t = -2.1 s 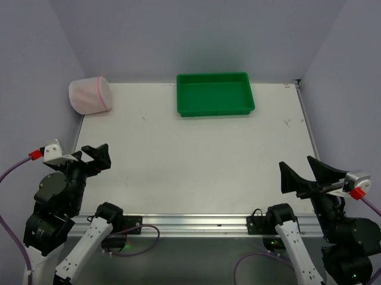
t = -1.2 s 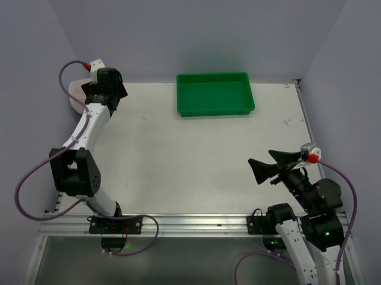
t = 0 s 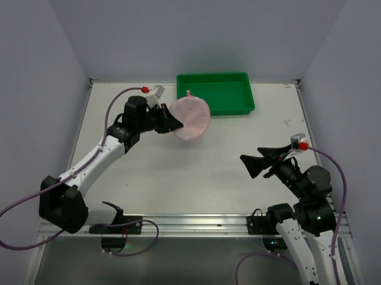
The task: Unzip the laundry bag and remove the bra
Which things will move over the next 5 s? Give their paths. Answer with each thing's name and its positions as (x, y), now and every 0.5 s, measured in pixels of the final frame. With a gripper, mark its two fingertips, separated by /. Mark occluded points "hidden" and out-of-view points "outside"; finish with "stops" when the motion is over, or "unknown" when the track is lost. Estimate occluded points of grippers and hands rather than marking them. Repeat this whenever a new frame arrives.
white mesh laundry bag with pink trim: (190, 118) (193, 150) (190, 155) (191, 158) (193, 168) (195, 170) stops
pink bra: (190, 118) (194, 149) (191, 153) (191, 158) (193, 167) (195, 169) stops
robot's left gripper: (182, 125)/(182, 125) (181, 169)/(184, 168) (158, 140)/(174, 138) (177, 129)/(187, 129) (170, 158)/(172, 158) (161, 156)/(175, 154) (170, 143)/(184, 145) (174, 155)/(184, 156) (173, 165)/(181, 165) (182, 172)/(189, 172) (170, 169)/(182, 167)
robot's right gripper: (241, 155)/(257, 147) (232, 154)/(245, 149) (208, 164)/(219, 162) (201, 159)/(212, 160) (194, 145)/(205, 144) (190, 137)/(205, 133) (211, 161)/(225, 159) (203, 168)/(216, 170) (198, 152)/(211, 150) (194, 145)/(206, 142) (207, 141)/(221, 135)

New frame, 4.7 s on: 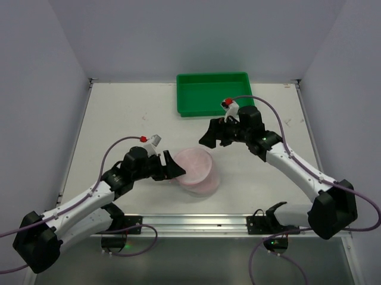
white mesh laundry bag with pink trim: (196, 172) (195, 171) (192, 166) (185, 159) (183, 161) (183, 161) (184, 160) (183, 157) (183, 155) stops
pink bra: (196, 170) (195, 170) (192, 163) (186, 155) (183, 158) (183, 160) (184, 158) (183, 155) (183, 152) stops
robot's left gripper: (174, 173)/(185, 171) (171, 167)/(183, 164) (183, 160)/(183, 160) (171, 149)/(171, 149) (166, 159)/(166, 159) (164, 168)/(174, 160) (174, 165)/(174, 165) (176, 157)/(176, 157) (176, 156)/(176, 156) stops
robot's right gripper: (200, 141)/(213, 137) (211, 148)/(225, 141) (212, 157)/(223, 150) (185, 169)/(194, 161) (179, 173)/(190, 169) (190, 163)/(201, 160) (188, 161)/(200, 156) (182, 174)/(191, 170) (179, 180)/(187, 176) (179, 173)/(186, 170) (179, 170)/(184, 169)

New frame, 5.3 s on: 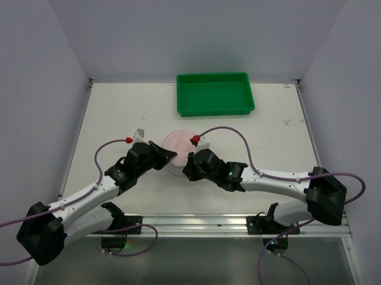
white mesh laundry bag with pink trim: (182, 153) (186, 151) (186, 150) (178, 151) (180, 150) (180, 150) (184, 149) (189, 148) stops
pink bra: (182, 150) (187, 148) (186, 147) (178, 149) (180, 148) (180, 147) (184, 147) (190, 146) stops
robot's left gripper: (176, 153)/(176, 153) (175, 154)/(175, 154) (168, 145)/(183, 140) (159, 162)/(172, 153) (171, 142)/(185, 136) (148, 146)/(162, 136) (166, 164)/(175, 156) (174, 154)/(174, 154) (169, 133)/(183, 129) (163, 152)/(175, 146) (180, 150)/(180, 150)
robot's right gripper: (184, 170)/(184, 170) (201, 165)/(201, 164) (184, 163)/(184, 163) (175, 161)/(176, 161) (180, 165)/(181, 165) (179, 163)/(179, 163) (178, 163)/(178, 163) (205, 156)/(205, 156) (191, 165)/(191, 165) (179, 156)/(180, 156) (188, 162)/(188, 162)

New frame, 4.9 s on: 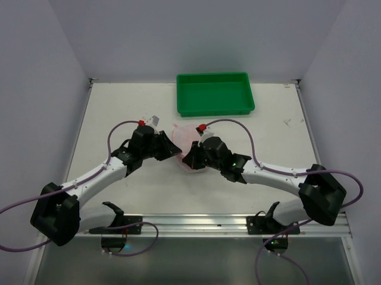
white mesh laundry bag with pink trim: (190, 148) (193, 149) (193, 152) (192, 153) (191, 152) (191, 155) (188, 156) (189, 157) stops
pink bra: (190, 148) (194, 148) (194, 152) (193, 153) (191, 152) (191, 153) (189, 154) (189, 155) stops
robot's left gripper: (178, 151)/(181, 150) (174, 144)/(174, 144) (162, 135)/(177, 130) (171, 146)/(180, 143) (178, 146)/(178, 146) (174, 152)/(174, 152) (160, 152)/(173, 150) (159, 152)/(169, 149) (159, 171)/(167, 167) (170, 168)/(171, 168) (170, 167)/(170, 167)
robot's right gripper: (183, 160)/(184, 160) (204, 161)/(205, 161) (179, 158)/(180, 158) (173, 159)/(173, 159) (186, 160)/(186, 160) (214, 155)/(214, 155) (210, 154)/(224, 150) (195, 149)/(209, 142) (175, 150)/(188, 143) (178, 152)/(183, 150) (185, 148)/(185, 148)

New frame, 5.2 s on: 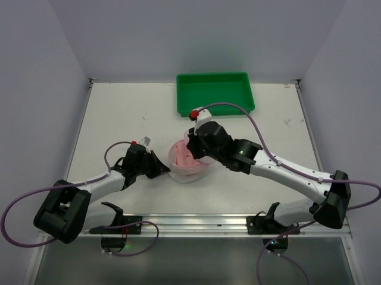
white mesh laundry bag with pink trim: (191, 159) (199, 158) (195, 161) (192, 161) stops
pink bra: (189, 157) (189, 157) (189, 158) (186, 160) (186, 159) (186, 159) (187, 158) (195, 124) (203, 91) (210, 84) (207, 97)
robot's left gripper: (169, 169)/(169, 169) (168, 170)/(168, 170) (165, 167)/(165, 167) (163, 166)/(163, 166) (163, 167)/(163, 167) (162, 168)/(162, 168) (162, 168)/(162, 168) (162, 171)/(162, 171) (162, 172)/(162, 172) stops
robot's right gripper: (188, 145)/(189, 145) (238, 139)/(245, 139) (191, 147)/(207, 142) (171, 155)/(186, 150) (171, 152)/(187, 148) (171, 146)/(186, 142) (183, 149)/(184, 148) (203, 126)/(203, 126) (221, 67)/(221, 67) (213, 62)/(213, 62) (204, 83)/(207, 83)

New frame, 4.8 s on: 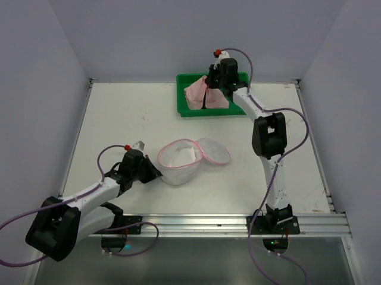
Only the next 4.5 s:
white mesh laundry bag with pink trim: (189, 161) (189, 161) (190, 162) (190, 162) (190, 163) (190, 163) (190, 164) (190, 164) (191, 169) (189, 169)
white bra: (180, 163) (180, 163) (180, 163) (180, 166) (180, 165) (180, 165) (180, 167) (179, 166) (180, 158) (184, 134)
robot's right gripper: (206, 81)/(206, 81) (202, 80)/(216, 79) (185, 120)/(199, 112) (170, 168)/(182, 160) (175, 166)/(188, 157) (177, 165)/(189, 156) (169, 173)/(184, 162) (174, 166)/(175, 165) (184, 163)/(185, 163) (189, 136)/(189, 136)

